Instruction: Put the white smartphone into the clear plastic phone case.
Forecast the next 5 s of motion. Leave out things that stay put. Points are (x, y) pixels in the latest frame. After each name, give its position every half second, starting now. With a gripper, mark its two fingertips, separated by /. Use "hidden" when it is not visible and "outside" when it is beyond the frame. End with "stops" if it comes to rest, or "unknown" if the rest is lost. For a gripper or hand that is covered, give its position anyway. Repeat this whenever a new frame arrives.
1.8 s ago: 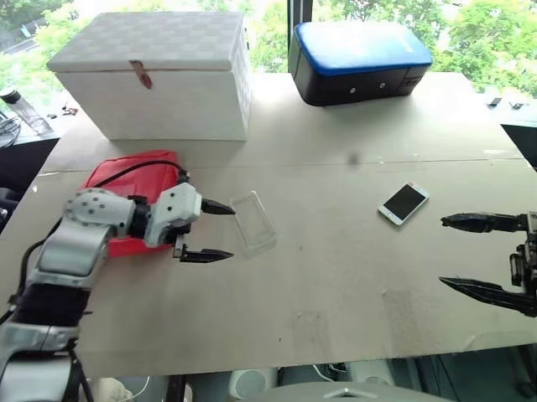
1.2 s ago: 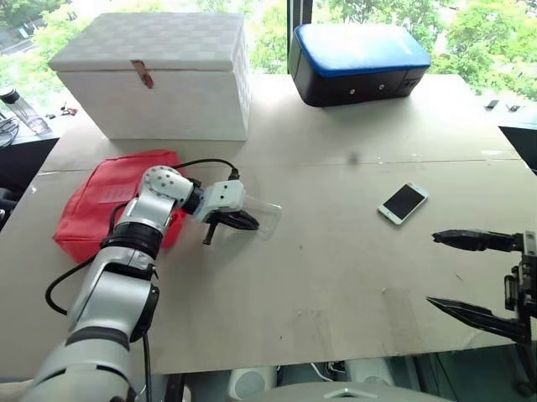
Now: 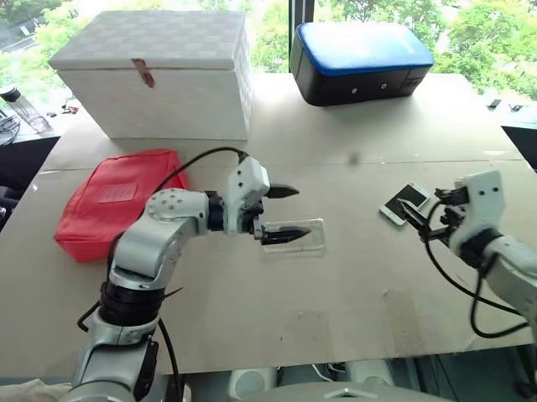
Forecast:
clear plastic phone case: (292, 236) (287, 237) (285, 238) (285, 238) (284, 239) stops
white smartphone: (403, 203) (398, 202) (397, 200) (399, 200) (401, 200) (402, 200) (400, 200) (398, 200) (377, 205) (344, 213) (311, 222)
left gripper: (300, 192)/(311, 230) (293, 170)/(309, 210) (290, 162)/(307, 201) (285, 162)/(301, 200) (273, 168)/(291, 205) (271, 169)/(290, 206) (277, 168)/(293, 206) (277, 168)/(293, 205) (264, 173)/(282, 209) (246, 181)/(265, 215) (228, 189)/(247, 222)
right gripper: (427, 197)/(399, 201) (409, 197)/(383, 198) (408, 205)/(381, 198) (411, 207)/(384, 198) (412, 188)/(386, 181) (413, 189)/(389, 180) (412, 201)/(387, 191) (410, 205)/(385, 195) (386, 206)/(368, 205) (347, 207)/(341, 221) (307, 208)/(313, 237)

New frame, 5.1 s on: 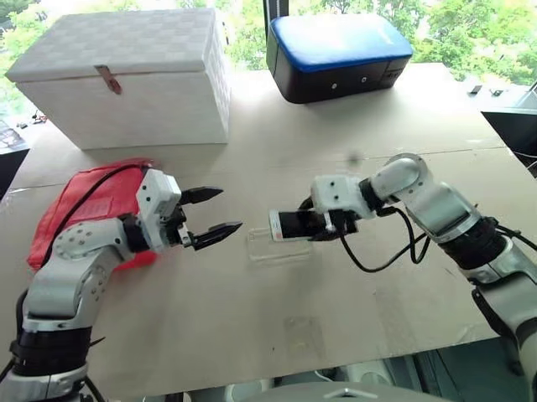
white smartphone: (305, 224) (302, 233) (302, 231) (307, 229) (310, 233) stops
left gripper: (224, 190)/(243, 223) (220, 196)/(240, 229) (220, 197)/(240, 231) (217, 198)/(238, 231) (221, 199)/(240, 234) (223, 200)/(243, 234) stops
right gripper: (300, 209)/(308, 240) (298, 218)/(309, 248) (298, 217)/(307, 245) (304, 215)/(311, 243) (306, 216)/(311, 251) (309, 214)/(315, 238) (311, 214)/(314, 244) stops

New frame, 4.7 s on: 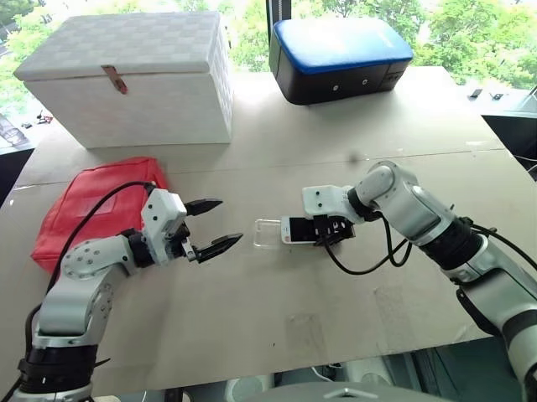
left gripper: (223, 202)/(243, 234) (223, 203)/(243, 236) (223, 204)/(243, 237) (224, 204)/(243, 238) (224, 204)/(243, 238) (224, 204)/(243, 239) (222, 208)/(242, 243) (222, 209)/(242, 243) (222, 207)/(242, 241) (222, 207)/(242, 242) (221, 209)/(240, 245)
right gripper: (313, 216)/(314, 245) (311, 214)/(312, 245) (311, 220)/(312, 250) (310, 223)/(311, 253) (312, 226)/(310, 244) (307, 228)/(304, 236) (283, 228)/(283, 233) (284, 232)/(284, 236) (301, 255)/(301, 259) (308, 261)/(308, 265) (303, 253)/(304, 257)

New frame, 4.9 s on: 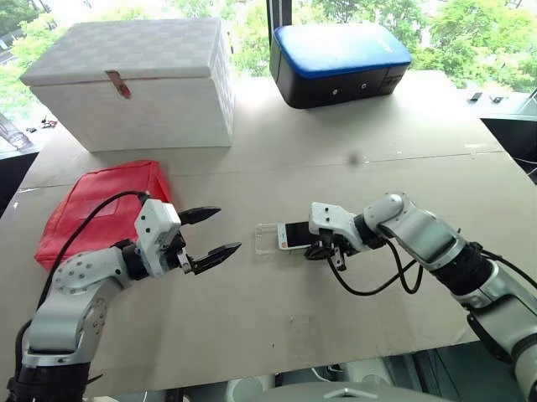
left gripper: (222, 209)/(242, 243) (217, 213)/(232, 252) (213, 214)/(224, 252) (218, 218)/(228, 258) (222, 222)/(231, 261) (222, 226)/(231, 266) stops
right gripper: (305, 253)/(305, 257) (295, 252)/(296, 256) (294, 246)/(294, 250) (287, 237)/(288, 241) (283, 241)/(283, 245) (280, 241)/(281, 245) (279, 238)/(280, 243) (279, 233)/(280, 238) (276, 227)/(276, 231) (277, 229)/(277, 233) (288, 218)/(289, 222)

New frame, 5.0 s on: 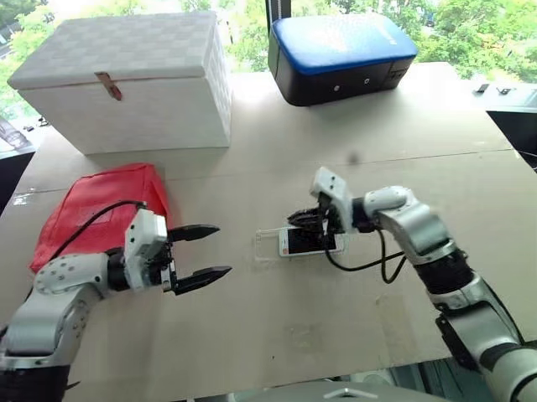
white smartphone: (311, 240) (315, 237) (315, 237) (304, 235) (293, 232) (291, 232) (291, 232) (289, 234) (286, 236) stops
left gripper: (221, 229)/(232, 268) (246, 250)/(247, 254) (250, 243)/(250, 246) (254, 242)/(254, 245) (258, 241)/(258, 245) (266, 235)/(266, 239) (279, 225)/(279, 229) (278, 233)/(278, 237) (277, 238)/(277, 242) (278, 239)/(278, 243) (279, 242)/(279, 246)
right gripper: (288, 218)/(289, 222) (364, 238)/(365, 242) (357, 231)/(358, 235) (341, 231)/(342, 235) (325, 231)/(325, 235) (319, 226)/(320, 230) (315, 219)/(316, 224) (308, 222)/(309, 226) (302, 226)/(303, 230) (308, 235)/(309, 239) (308, 239)/(308, 243)

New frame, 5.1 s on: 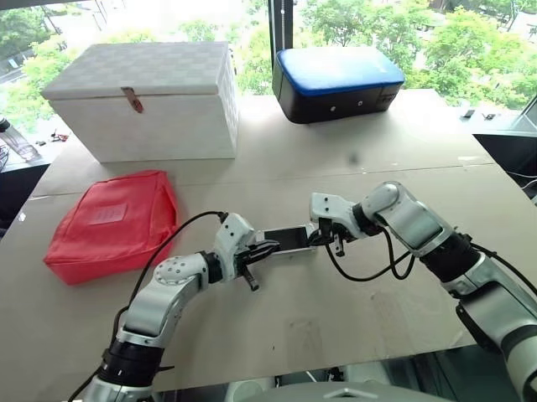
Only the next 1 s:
left gripper: (279, 243)/(279, 247) (270, 220)/(275, 224) (259, 191)/(268, 195)
right gripper: (307, 240)/(308, 244) (311, 226)/(311, 230) (316, 208)/(314, 213)

